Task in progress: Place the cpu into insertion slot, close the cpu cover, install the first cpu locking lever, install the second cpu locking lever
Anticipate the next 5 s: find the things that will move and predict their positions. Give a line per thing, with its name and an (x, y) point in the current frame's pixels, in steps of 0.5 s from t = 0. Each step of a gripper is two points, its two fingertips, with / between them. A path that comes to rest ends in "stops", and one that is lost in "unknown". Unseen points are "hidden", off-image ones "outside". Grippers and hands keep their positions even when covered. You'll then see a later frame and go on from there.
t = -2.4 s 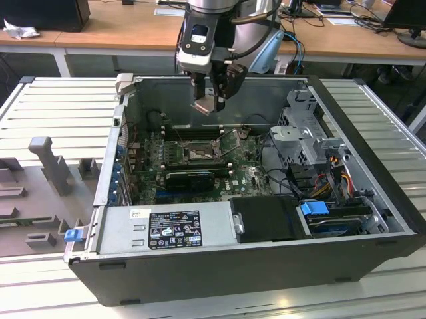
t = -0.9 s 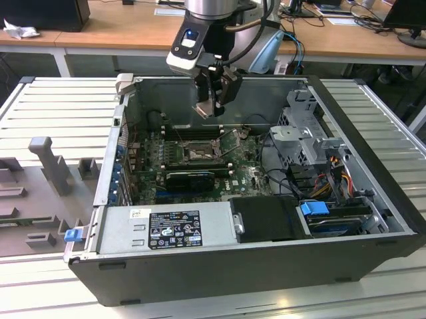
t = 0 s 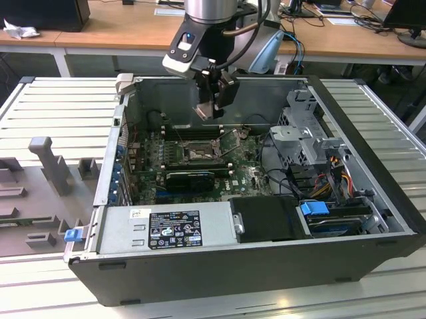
square silver cpu: (207, 110) (207, 111) (207, 112) (207, 112) (207, 112) (207, 113) (207, 114) (208, 115) (208, 117) (208, 121) (208, 124)
gripper: (216, 118)/(206, 105) (216, 119)/(206, 106) (216, 120)/(206, 107) (216, 120)/(206, 107) (216, 120)/(206, 107) (216, 121)/(206, 108) (216, 121)/(207, 108) (215, 123)/(207, 110) (215, 126)/(208, 112) (214, 129)/(209, 115) (214, 133)/(210, 119)

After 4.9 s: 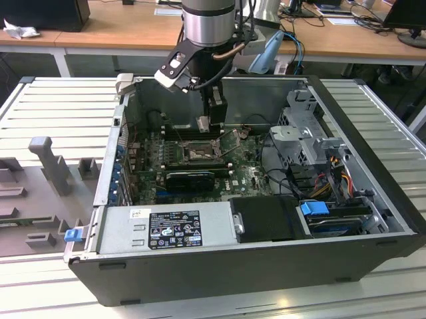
square silver cpu: (208, 124) (208, 126) (208, 129) (208, 131) stops
gripper: (214, 132)/(210, 118) (213, 135)/(210, 121) (213, 138)/(210, 124) (212, 140)/(210, 126) (212, 141)/(210, 126) stops

